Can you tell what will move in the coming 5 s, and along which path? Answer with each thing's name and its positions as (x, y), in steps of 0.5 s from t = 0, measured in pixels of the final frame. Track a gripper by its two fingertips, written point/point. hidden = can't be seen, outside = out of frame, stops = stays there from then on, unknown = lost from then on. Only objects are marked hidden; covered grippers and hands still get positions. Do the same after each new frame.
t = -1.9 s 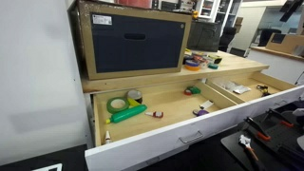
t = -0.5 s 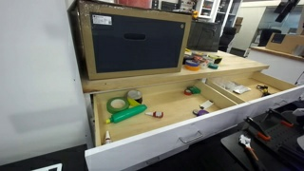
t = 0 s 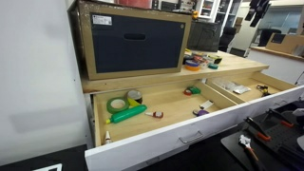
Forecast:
gripper: (251, 27)/(247, 21) (228, 36)/(222, 31) (213, 42)/(206, 41) (210, 55)/(203, 55) (212, 54)/(205, 54) (204, 61)/(198, 64) (183, 80)/(178, 86) (169, 93)/(165, 101) (163, 101)/(160, 111) (159, 105)/(155, 116) (155, 112)/(154, 118)

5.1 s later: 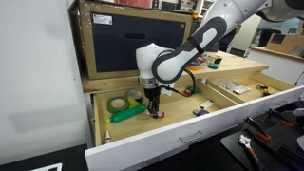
small red and white glue bottle: (157, 114) (171, 102) (186, 97) (202, 92) (218, 87) (217, 80) (217, 73) (216, 66) (215, 61) (214, 56) (213, 53)
gripper: (156, 114)/(155, 117) (170, 103)/(169, 106) (183, 90)/(183, 93) (202, 87)/(204, 90) (215, 88)/(217, 91) (224, 91)/(225, 93) (223, 79)/(221, 80) (214, 66)/(210, 66) (208, 57)/(205, 57) (213, 52)/(210, 52) (212, 54)/(209, 54)

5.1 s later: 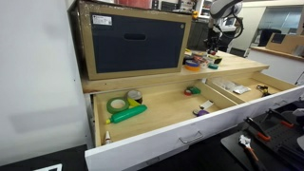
small red and white glue bottle: (212, 53) (205, 59) (205, 59) hidden hidden hidden hidden (205, 59) stops
gripper: (212, 53)/(209, 54) (199, 59)/(192, 60) (200, 72)/(194, 75) (198, 85)/(197, 87) (201, 85)/(200, 86) (201, 85)/(200, 87) (212, 78)/(210, 83) (229, 64)/(224, 67) (229, 58)/(221, 58) (224, 55)/(214, 54) (223, 54)/(212, 53)

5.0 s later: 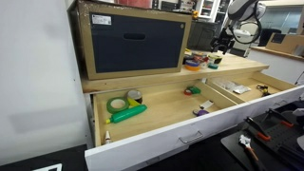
gripper: (223, 54)/(212, 53) (216, 56)/(205, 54) (209, 57)/(199, 54) (206, 59)/(198, 57) (200, 60)/(199, 59) (200, 57)/(199, 57) (213, 55)/(205, 54) (220, 55)/(209, 54) (215, 55)/(206, 54) (209, 54)/(200, 54) (207, 56)/(199, 56)

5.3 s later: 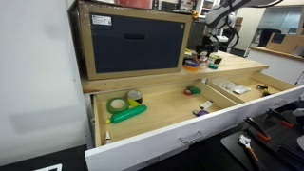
gripper: (207, 58)/(198, 59) (206, 59)/(201, 59) (208, 60)/(206, 60) (209, 58)/(203, 58) (209, 59)/(202, 59) (212, 60)/(206, 60) (211, 60)/(208, 61) (212, 59)/(207, 60) stops

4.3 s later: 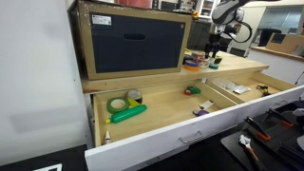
gripper: (213, 58)/(207, 59) (214, 58)/(207, 59) (213, 58)/(207, 59) (210, 60)/(206, 60) (208, 61)/(207, 61) (207, 61)/(206, 61) (208, 58)/(202, 59) (207, 55)/(200, 56) (208, 56)/(201, 57) (209, 57)/(202, 57) (209, 59)/(201, 59)

